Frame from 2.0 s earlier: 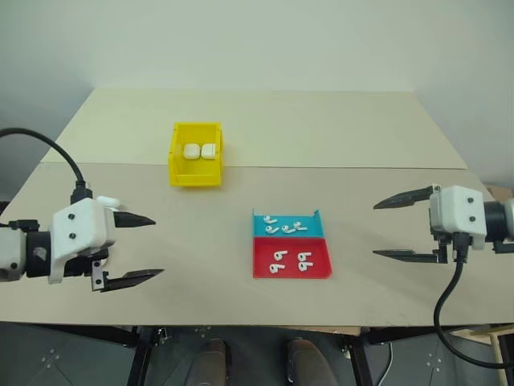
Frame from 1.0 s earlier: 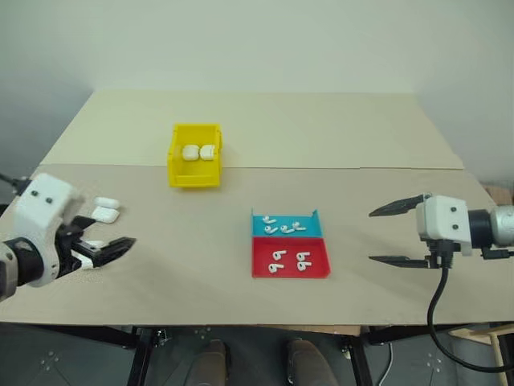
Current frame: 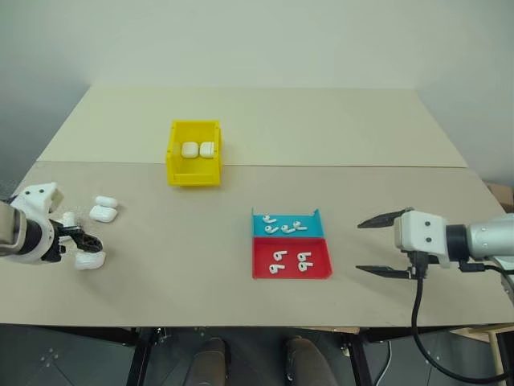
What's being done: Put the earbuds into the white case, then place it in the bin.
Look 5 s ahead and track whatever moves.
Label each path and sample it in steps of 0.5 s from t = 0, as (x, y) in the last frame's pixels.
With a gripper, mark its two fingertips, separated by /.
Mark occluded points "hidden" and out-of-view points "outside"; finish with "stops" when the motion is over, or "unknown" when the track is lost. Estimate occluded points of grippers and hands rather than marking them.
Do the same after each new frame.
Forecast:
white earbud case: (92, 255) (92, 255) (92, 255) (92, 255) (92, 255) (108, 217) (219, 191) (231, 227) (221, 238) stops
left gripper: (80, 232)/(102, 248) (77, 248)/(105, 258) (76, 250)/(112, 255) (76, 252)/(115, 258) (77, 254)/(112, 259) (95, 214)/(123, 232) (210, 181)/(235, 203) (226, 213)/(247, 242) (218, 225)/(236, 253) stops
right gripper: (357, 226)/(355, 266) (361, 224)/(358, 265) (361, 227)/(358, 266) (362, 226)/(358, 265) (363, 227)/(358, 265) (364, 219)/(359, 258) (356, 199)/(359, 242) (314, 225)/(326, 264) (302, 237)/(311, 264) (303, 247)/(309, 272) (303, 253)/(306, 272)

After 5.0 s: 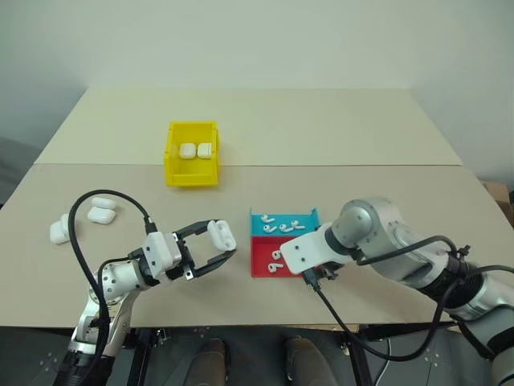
white earbud case: (222, 236) (221, 236) (222, 236) (222, 236) (222, 236) (222, 236) (222, 236) (224, 228) (234, 216) (250, 212) (263, 208)
white earbud: hidden hidden hidden hidden hidden hidden hidden (300, 243) (298, 213) (284, 189) (271, 172)
left gripper: (219, 222)/(237, 249) (218, 222)/(236, 249) (218, 223)/(236, 249) (219, 223)/(236, 249) (218, 222)/(236, 249) (218, 223)/(236, 249) (218, 223)/(236, 249) (221, 214)/(240, 242) (230, 200)/(252, 233) (246, 193)/(269, 233) (259, 188)/(282, 233)
right gripper: (303, 253)/(306, 272) (303, 254)/(306, 272) (303, 254)/(305, 272) (302, 254)/(304, 271) (301, 254)/(304, 271) (301, 260)/(303, 270) (301, 260)/(302, 270) (299, 246)/(300, 256) (296, 207)/(296, 221) (278, 182)/(278, 199) (263, 163)/(262, 184)

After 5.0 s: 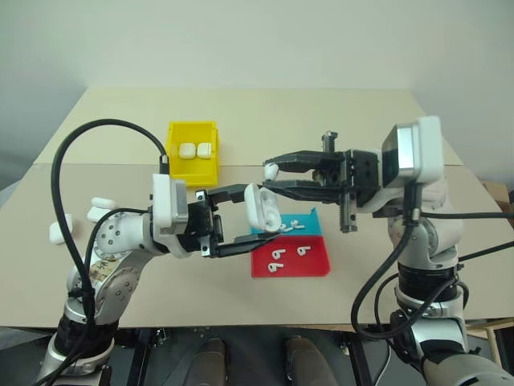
white earbud case: (263, 208) (262, 208) (263, 210) (263, 212) (255, 220) (243, 236) (232, 252) stops
white earbud: (271, 172) (266, 187) (267, 190) (267, 198) (259, 209) (247, 226) (235, 243) stops
left gripper: (259, 188)/(282, 233) (258, 189)/(281, 233) (259, 190)/(282, 235) (260, 193)/(282, 236) (253, 202)/(272, 242) (242, 219)/(258, 256) (232, 236)/(244, 271) stops
right gripper: (263, 163)/(262, 184) (259, 179)/(259, 198) (261, 180)/(261, 201) (265, 187)/(266, 214) (272, 198)/(273, 225) (282, 207)/(284, 228) (293, 215)/(295, 230) (294, 218)/(296, 231) stops

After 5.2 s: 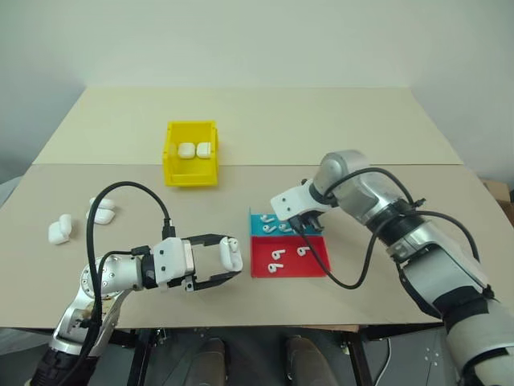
white earbud case: (231, 254) (249, 222) (270, 203) (275, 200) (274, 201) (273, 201) (273, 201) (272, 202) (278, 202) (288, 199) (289, 198)
white earbud: (233, 244) (252, 212) (274, 193) (278, 190) (277, 190) (276, 190) (275, 191) (275, 192) (275, 195) hidden hidden
white earbud: hidden (308, 156) (306, 144) (288, 186) (282, 199) (280, 202) (279, 204) (280, 209) (279, 209) hidden hidden
left gripper: (231, 237)/(242, 271) (247, 206)/(264, 242) (267, 187)/(287, 226) (271, 184)/(290, 223) (271, 185)/(290, 223) (270, 186)/(289, 224) (269, 186)/(288, 224) (270, 187)/(287, 224) (274, 187)/(291, 222) (283, 185)/(300, 220) (283, 183)/(300, 218)
right gripper: (294, 220)/(296, 230) (305, 151)/(303, 164) (302, 139)/(297, 155) (286, 180)/(280, 196) (281, 193)/(275, 208) (278, 196)/(274, 211) (279, 195)/(272, 215) (286, 183)/(280, 206) (283, 177)/(280, 189) (263, 192)/(260, 197) (267, 183)/(265, 188)

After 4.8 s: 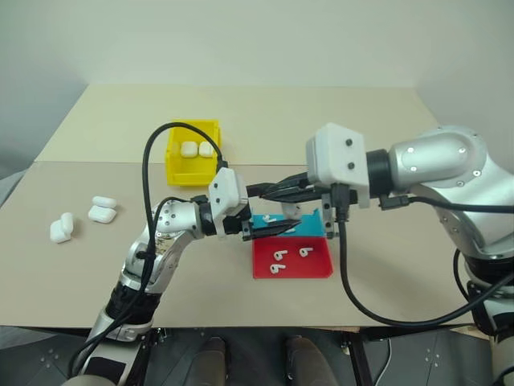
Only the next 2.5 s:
white earbud case: (290, 200) (288, 195) (236, 127) (199, 112) (191, 162) (191, 162)
left gripper: (284, 187)/(301, 221) (282, 179)/(299, 213) (225, 119)/(250, 140) (186, 103)/(215, 108) (182, 140)/(211, 142) (202, 150)/(225, 176)
right gripper: (262, 191)/(259, 196) (275, 171)/(274, 176) (307, 177)/(305, 181) (319, 185)/(318, 188) (320, 199)/(319, 202) (337, 215)/(335, 218)

